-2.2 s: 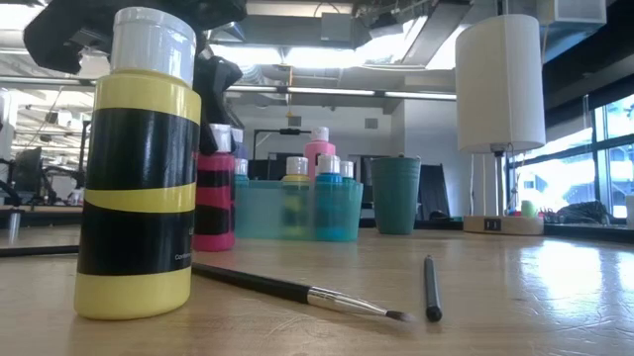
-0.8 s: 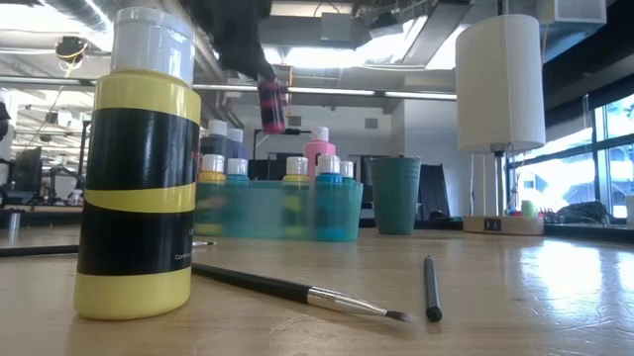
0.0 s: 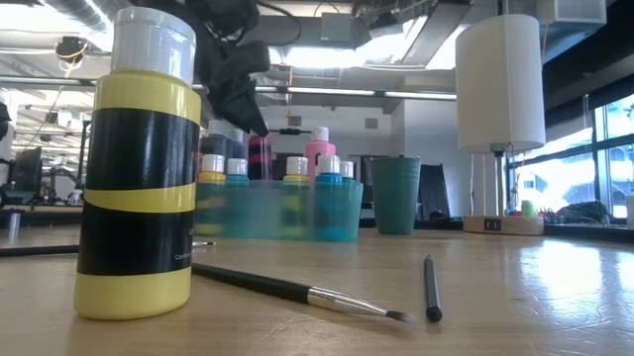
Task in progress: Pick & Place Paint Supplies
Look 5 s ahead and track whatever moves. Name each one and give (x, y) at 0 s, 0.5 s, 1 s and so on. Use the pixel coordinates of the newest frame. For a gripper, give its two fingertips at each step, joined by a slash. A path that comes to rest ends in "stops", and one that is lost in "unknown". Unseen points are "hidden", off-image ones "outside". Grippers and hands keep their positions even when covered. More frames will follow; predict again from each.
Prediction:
magenta paint bottle with black bands: (260, 158) (263, 176) (265, 177) (263, 178) (267, 167) (268, 158) (258, 166) (252, 189) (253, 196) stops
robot's left gripper: (262, 139)/(264, 137) (265, 158)/(266, 156) (266, 161)/(268, 159) (265, 162)/(267, 160) (276, 146)/(277, 143) (275, 135)/(274, 132) (264, 146)/(262, 144) (259, 168)/(257, 166) (259, 175)/(257, 174) (258, 172)/(255, 170) (266, 144)/(264, 140)

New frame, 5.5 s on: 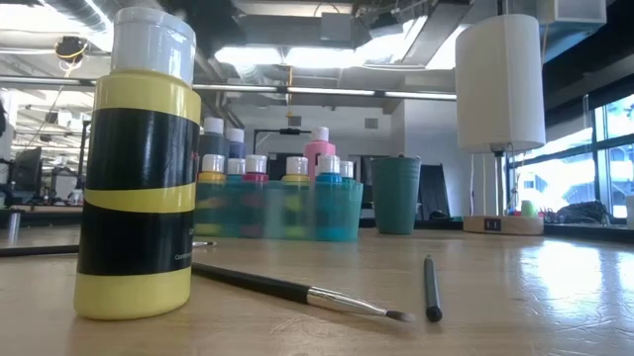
robot's left gripper: (248, 49)/(238, 27) (187, 48)/(176, 9) (201, 178)/(200, 171) (199, 226)/(200, 229) (195, 245)/(195, 251) (182, 247)/(182, 253) (169, 248)/(168, 255) (185, 248)/(185, 254) (193, 249)/(194, 254) (201, 246)/(203, 252) (192, 257)/(193, 264)

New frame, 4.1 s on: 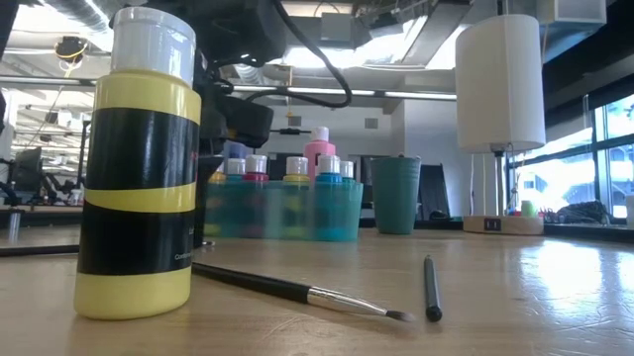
thin black paintbrush: (101, 248) (101, 248) (101, 248) (101, 248) (107, 242) (110, 240) (121, 170) hidden hidden hidden hidden
robot's left gripper: (196, 248)/(198, 253) (200, 247)/(202, 253) (191, 257)/(192, 265) (191, 259)/(192, 263) (190, 261)/(190, 262) (190, 256)/(190, 256) (199, 187)/(199, 187) outside outside outside outside

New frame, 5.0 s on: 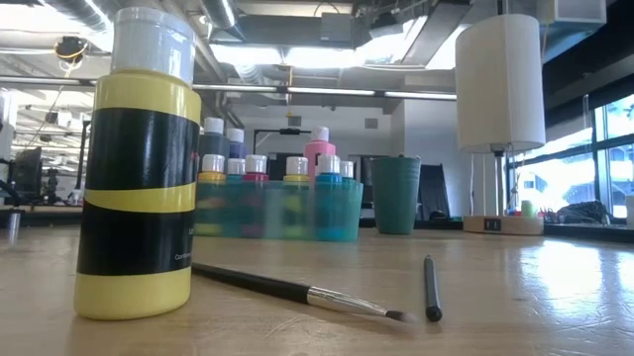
thin black paintbrush: hidden hidden hidden hidden hidden hidden hidden (481, 65) (465, 59) (423, 62) (403, 67)
robot's right gripper: outside outside outside outside outside outside (419, 13)/(420, 13) (459, 44)/(461, 45) (452, 52)/(454, 53) (412, 52)/(414, 52) (361, 71)/(362, 72)

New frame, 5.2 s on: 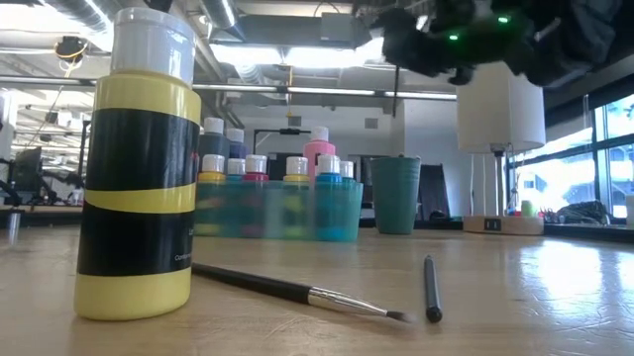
thin black paintbrush: (397, 68) (396, 101) (395, 123) hidden hidden hidden hidden hidden hidden hidden hidden
robot's left gripper: outside outside outside outside outside outside outside (271, 15)/(268, 14) (294, 64)/(291, 64) (292, 103)/(292, 105) (305, 105)/(302, 108)
robot's right gripper: (384, 62)/(385, 63) (385, 97)/(386, 97) (384, 119)/(385, 119) (381, 136)/(383, 137) (378, 140)/(387, 141) (365, 103)/(380, 111) (365, 29)/(371, 48) outside/(380, 3) outside outside/(385, 11) (388, 1)/(381, 24)

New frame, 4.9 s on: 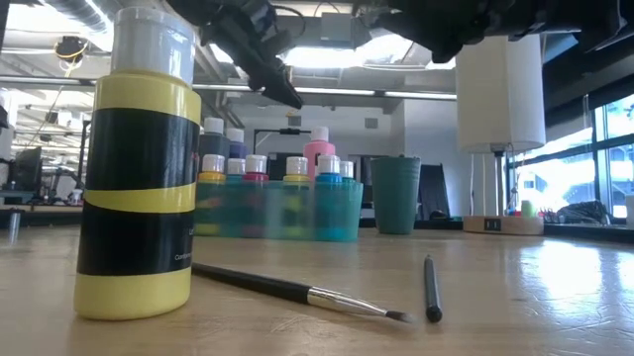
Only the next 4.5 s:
robot's left gripper: (301, 107)/(300, 110) (321, 133)/(321, 136) (324, 146)/(325, 148) (329, 147)/(330, 150) (327, 147)/(329, 149) (330, 162)/(332, 163) (332, 160)/(333, 161) (329, 162)/(330, 163) (317, 103)/(320, 103) (293, 46)/(297, 40)

